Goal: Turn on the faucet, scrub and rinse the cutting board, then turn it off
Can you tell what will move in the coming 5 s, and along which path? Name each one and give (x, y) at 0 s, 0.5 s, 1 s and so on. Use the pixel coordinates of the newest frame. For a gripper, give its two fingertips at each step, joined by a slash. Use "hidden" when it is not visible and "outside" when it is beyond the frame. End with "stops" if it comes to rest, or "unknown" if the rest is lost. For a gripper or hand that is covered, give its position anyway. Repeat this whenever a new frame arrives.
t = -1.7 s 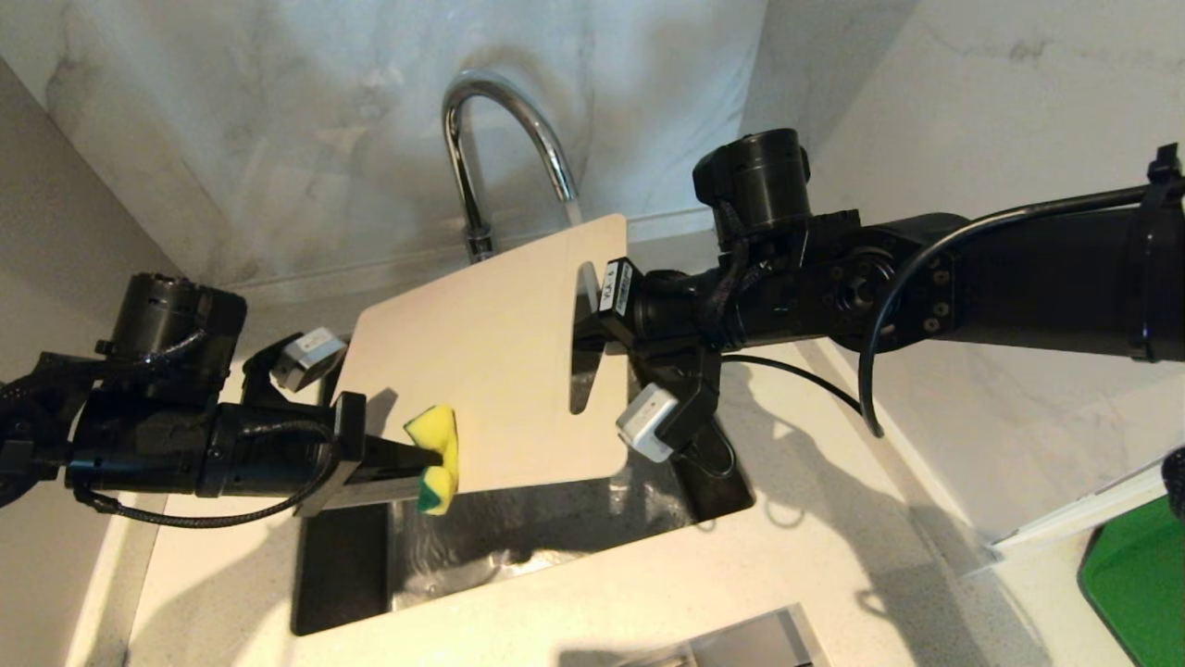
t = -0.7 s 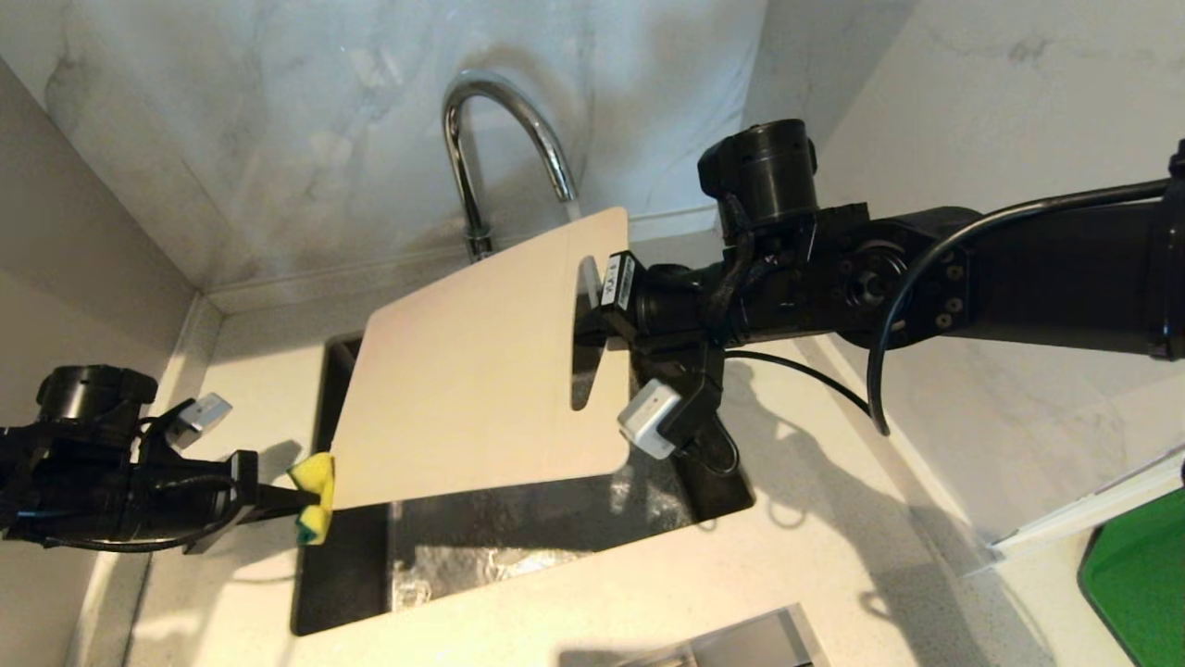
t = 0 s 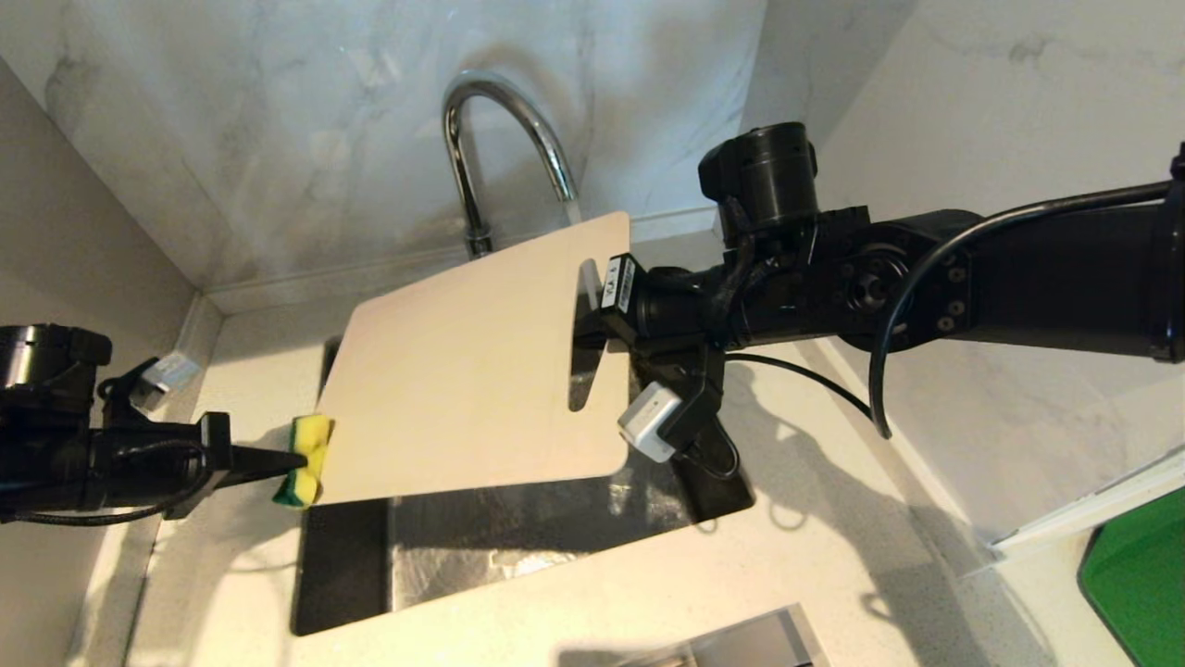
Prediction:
beige cutting board: (487, 369) (484, 389) (481, 409) (492, 433) (528, 464) (560, 483) (589, 472) (655, 451) (718, 453) (763, 468) (798, 487)
yellow and green sponge: (304, 461) (309, 418) (315, 374) (317, 343) (312, 338) (308, 335) (305, 333) (307, 332) stops
robot's left gripper: (295, 467)/(296, 466) (297, 411)/(298, 410) (317, 369)/(317, 368) (305, 351)/(306, 350) (303, 346)/(304, 345) (298, 348)/(299, 346) (295, 344)/(296, 343) (299, 342)/(300, 341) stops
robot's right gripper: (570, 340)/(565, 335) (565, 346)/(560, 342) (568, 370)/(562, 366) (583, 409)/(578, 405) (625, 448)/(620, 444) (668, 470)/(663, 465) (701, 461)/(696, 455) (769, 450)/(765, 444) (821, 465)/(819, 457) (871, 486)/(869, 478) (930, 511)/(930, 502)

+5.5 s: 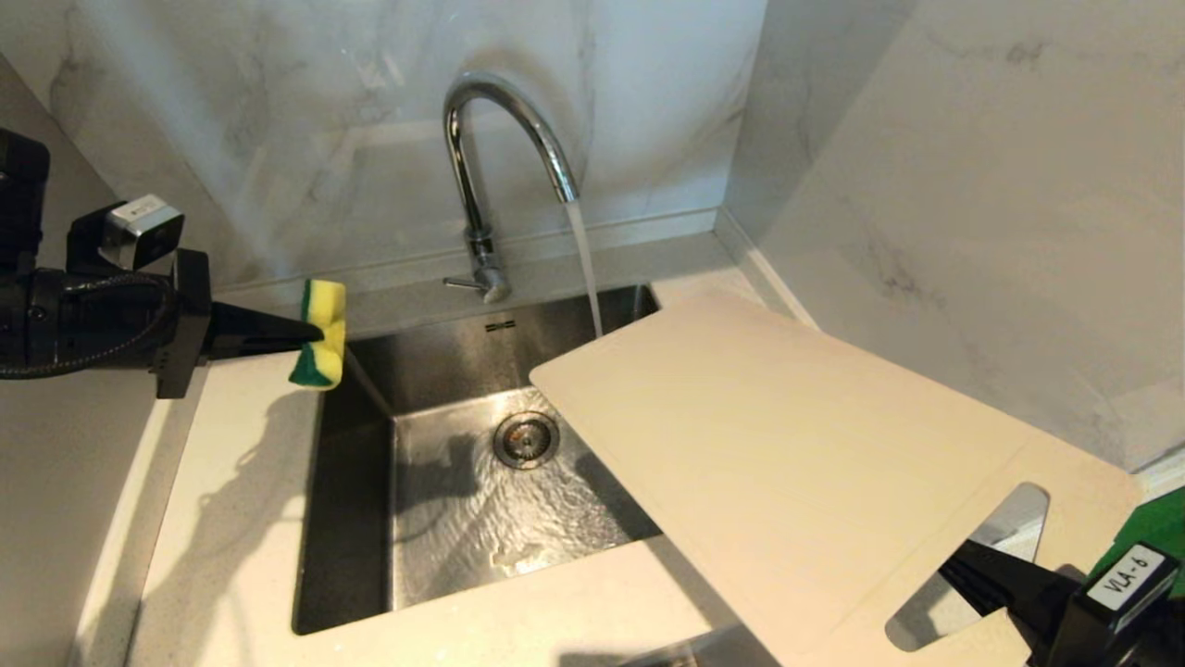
beige cutting board: (831, 504) (834, 506) (854, 515) (858, 527) (857, 535) (859, 537) (837, 538) (818, 538) (811, 535) (805, 532) (793, 530)
yellow and green sponge: (320, 333) (325, 332) (335, 330) (341, 330) (346, 331) (349, 329) (352, 328) (358, 328) (366, 329) (374, 330) (380, 334)
robot's left gripper: (311, 343)/(311, 342) (316, 343)/(317, 341) (325, 338)/(326, 337) (332, 339)/(332, 338) (337, 339)/(338, 337) (340, 336)/(340, 335) (341, 336)/(342, 335) (350, 332)/(351, 331) (361, 342)/(362, 341) (365, 336)/(366, 335) (370, 338)/(371, 337)
robot's right gripper: (931, 546)/(932, 537) (927, 572)/(928, 562) (931, 573)/(931, 564) (930, 585)/(929, 575) (927, 589)/(926, 579) (933, 587)/(932, 578) (917, 583)/(916, 574) (875, 616)/(872, 604) (878, 632)/(874, 618) (886, 641)/(882, 625) outside/(860, 655)

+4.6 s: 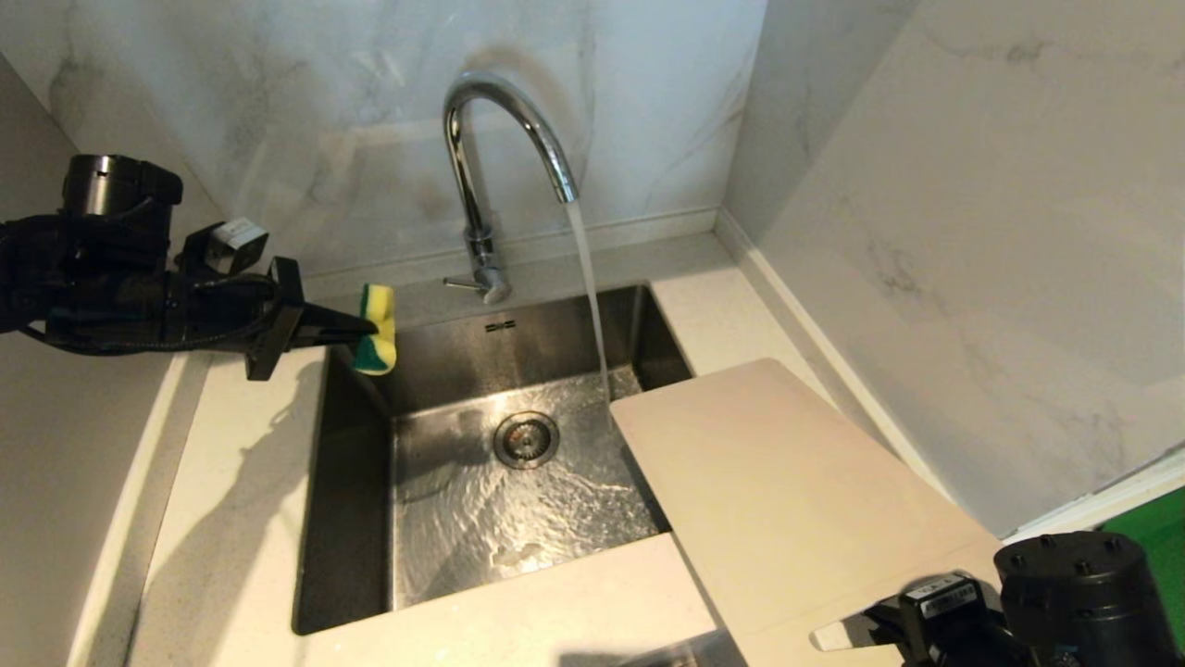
beige cutting board: (804, 532) (790, 530) (777, 528) (766, 526) (759, 525) (750, 528) (743, 526) stops
yellow and green sponge: (376, 330) (381, 335) (386, 340) (389, 343) (391, 345) (391, 345) (393, 347) (394, 350) (396, 353) stops
robot's left gripper: (366, 335)/(367, 334) (372, 336)/(372, 335) (377, 344)/(377, 343) (381, 350)/(382, 349) (382, 351)/(382, 350) (382, 352)/(383, 351) (382, 352)/(383, 351) (384, 355)/(385, 354) (387, 359)/(388, 358) stops
robot's right gripper: (882, 641)/(877, 625) outside/(861, 665) outside outside/(819, 662) outside/(816, 664) outside outside outside outside outside outside

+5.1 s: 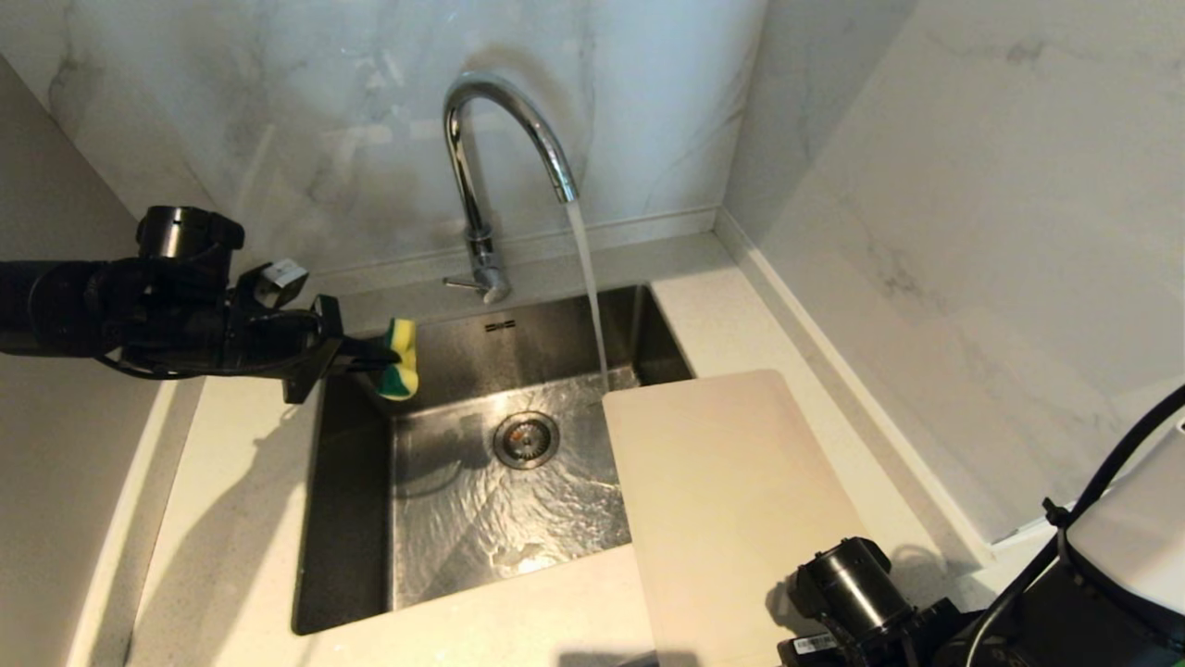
robot's right gripper: outside outside outside outside outside outside outside outside outside outside/(801, 637) (759, 604)/(764, 488)

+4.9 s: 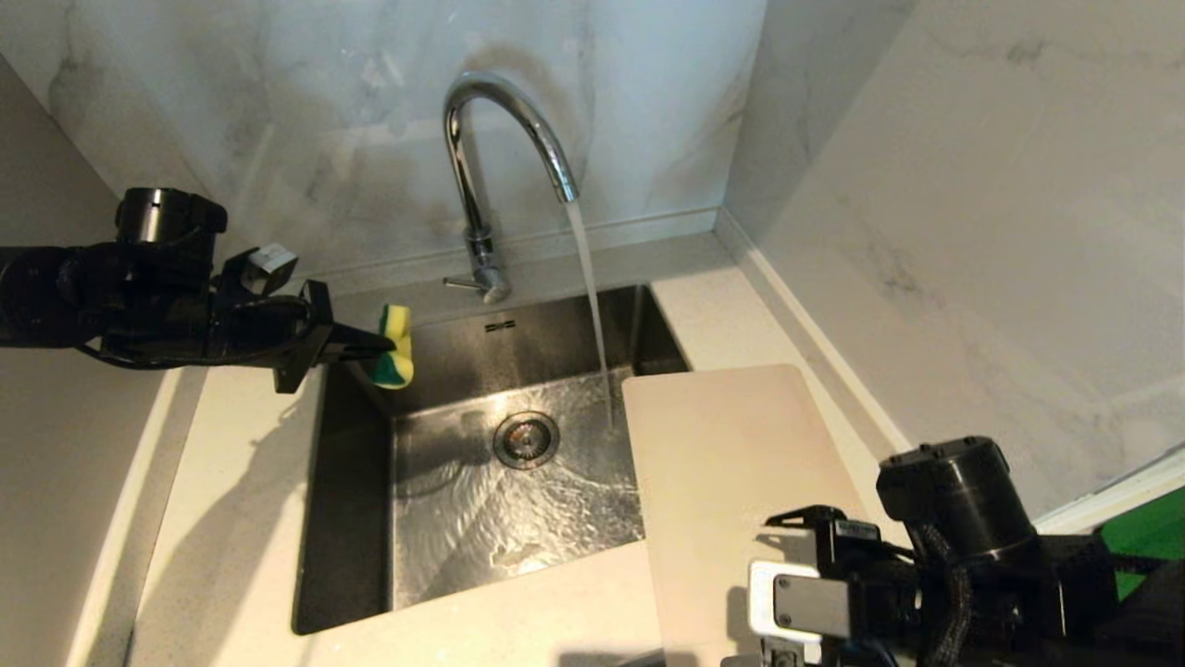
yellow and green sponge: (392, 346) (394, 346) (394, 346) (398, 354) (402, 361) (404, 367) (407, 372) stops
robot's left gripper: (385, 352)/(386, 351) (385, 350)/(385, 349) (386, 352)/(386, 351) (390, 359)/(390, 359) (394, 367)/(394, 366) (397, 373)/(398, 372) (400, 379)/(400, 378) stops
robot's right gripper: (779, 659)/(776, 536) (701, 466)/(741, 373) (690, 313)/(711, 296) (735, 164)/(737, 163) (795, 72)/(797, 71) (910, 55)/(913, 55) (1067, 163)/(1069, 163) outside outside outside outside

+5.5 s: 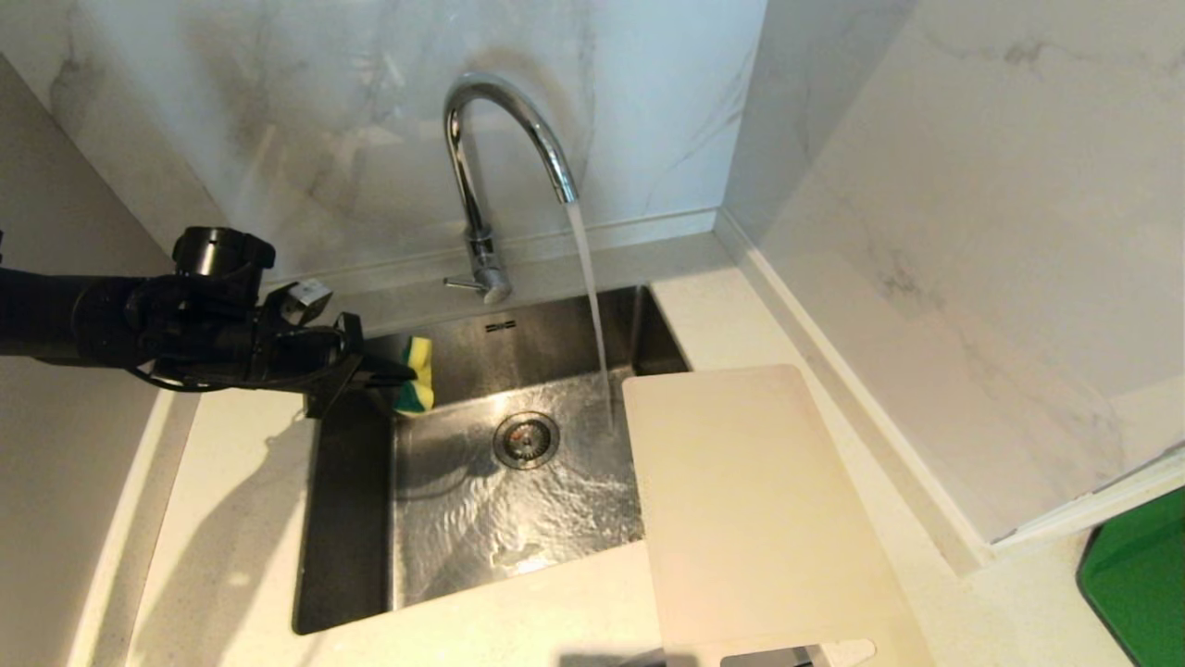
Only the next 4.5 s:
yellow and green sponge: (415, 374) (417, 376) (420, 380) (422, 383) (424, 384) (418, 384) (411, 384) (403, 384) (337, 391) (248, 415)
robot's left gripper: (407, 381)/(408, 380) (408, 381)/(409, 380) (412, 386)/(413, 385) (415, 389)/(416, 388) (417, 391)/(418, 390) (417, 389)/(417, 388) (415, 387)/(416, 387) (402, 385)/(403, 384) (330, 390)/(331, 390) (236, 417)/(237, 417)

